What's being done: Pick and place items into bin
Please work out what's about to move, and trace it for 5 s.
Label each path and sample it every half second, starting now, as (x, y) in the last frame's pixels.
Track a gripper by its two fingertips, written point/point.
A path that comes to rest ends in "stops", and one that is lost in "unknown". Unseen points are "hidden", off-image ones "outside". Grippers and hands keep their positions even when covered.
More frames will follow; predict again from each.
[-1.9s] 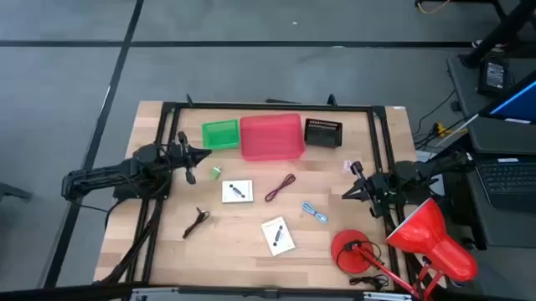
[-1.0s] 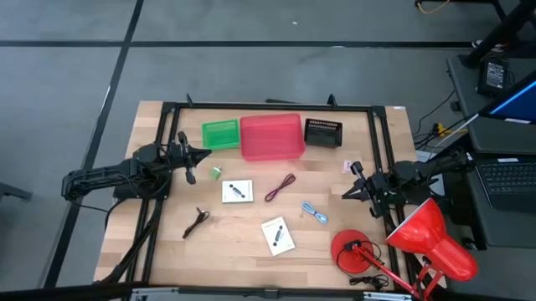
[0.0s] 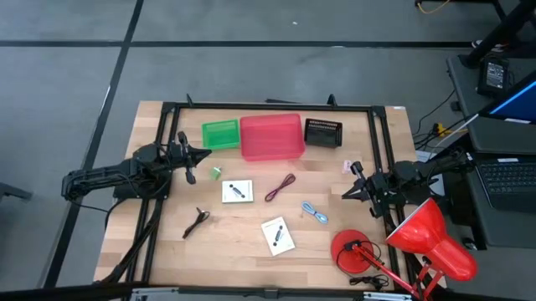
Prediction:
robot's left gripper: (212, 152)/(212, 152) (212, 152)/(212, 152) (212, 152)/(212, 152) (212, 152)/(212, 152) (212, 152)/(212, 152) (212, 152)/(212, 152) (213, 160)/(213, 160) (212, 153)/(212, 153) (215, 149)/(215, 149) (227, 146)/(227, 146) (230, 148)/(230, 149)
robot's right gripper: (343, 197)/(343, 197) (343, 197)/(343, 197) (343, 197)/(343, 197) (343, 197)/(343, 197) (343, 197)/(343, 197) (343, 197)/(343, 197) (342, 194)/(342, 194) (339, 178)/(339, 178) (336, 164)/(336, 164) (325, 163)/(325, 163) (321, 170)/(323, 164)

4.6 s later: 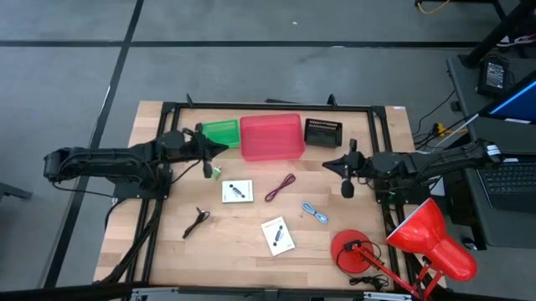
robot's right gripper: (323, 165)/(323, 165) (322, 171)/(323, 163) (329, 165)/(332, 155) (336, 167)/(341, 158) (342, 176)/(350, 171) (346, 176)/(356, 172) (343, 172)/(353, 169) (344, 169)/(354, 167) (344, 167)/(352, 165) (344, 169)/(348, 167) (332, 170)/(335, 167)

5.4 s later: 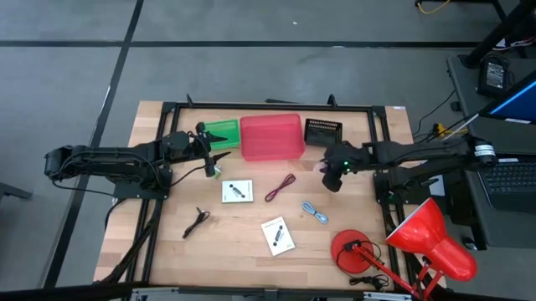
pink charger plug: (320, 167) (311, 160) (307, 162) (307, 162) (316, 139) (322, 129) (324, 124) (319, 124) (315, 125) hidden hidden
robot's right gripper: (322, 169)/(324, 165) (313, 162)/(314, 158) (310, 166)/(310, 162) (310, 166)/(310, 161) (317, 143)/(320, 139) (326, 131)/(330, 128) (326, 125)/(330, 122) (319, 125)/(322, 123) (316, 130)/(319, 127) (316, 134)/(319, 131) (314, 134)/(320, 130)

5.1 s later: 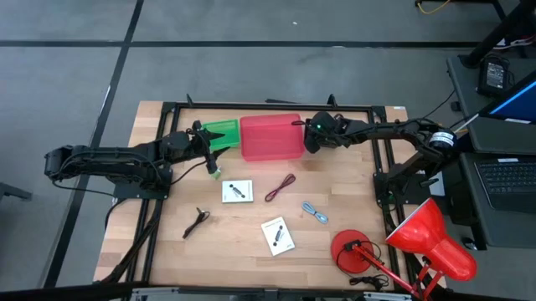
robot's left gripper: (225, 136)/(230, 147) (225, 136)/(230, 147) (229, 145)/(231, 157) (229, 154)/(230, 165) (230, 166)/(229, 178) (230, 173)/(228, 185) (231, 171)/(230, 183) (229, 173)/(229, 184) (223, 191)/(224, 202) (198, 216)/(203, 226) (195, 215)/(202, 225)
robot's right gripper: (314, 134)/(320, 129) (315, 125)/(320, 121) (305, 144)/(306, 143) (302, 161)/(302, 161) (304, 166)/(304, 166) (304, 171)/(304, 171) stops

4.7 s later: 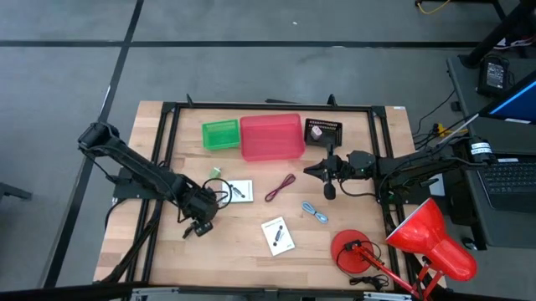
black coiled cable: (197, 222) (196, 222) (195, 222) hidden hidden hidden (233, 201) (239, 189) (239, 167) (229, 142) (222, 129)
robot's left gripper: (197, 214)/(203, 224) (193, 216)/(199, 226) (193, 216)/(198, 225) (198, 220)/(198, 222) (208, 211)/(208, 212) (226, 208)/(226, 210) (239, 208)/(239, 209) (244, 198)/(243, 199) (245, 168)/(245, 170) (233, 143)/(234, 144) (226, 129)/(227, 130)

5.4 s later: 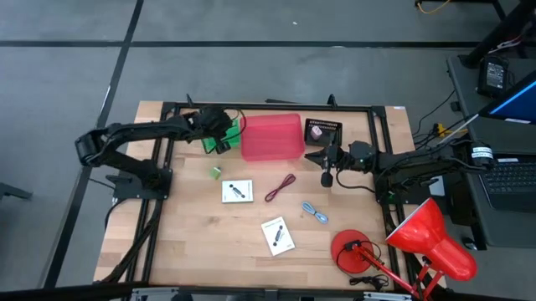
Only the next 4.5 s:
robot's left gripper: (225, 128)/(226, 129) (222, 128)/(223, 130) (222, 128)/(223, 132) (223, 127)/(224, 132) (231, 131)/(232, 134) (228, 156)/(228, 156) (214, 163)/(214, 164) (211, 162)/(217, 169) (209, 169)/(216, 177) (213, 171)/(220, 178)

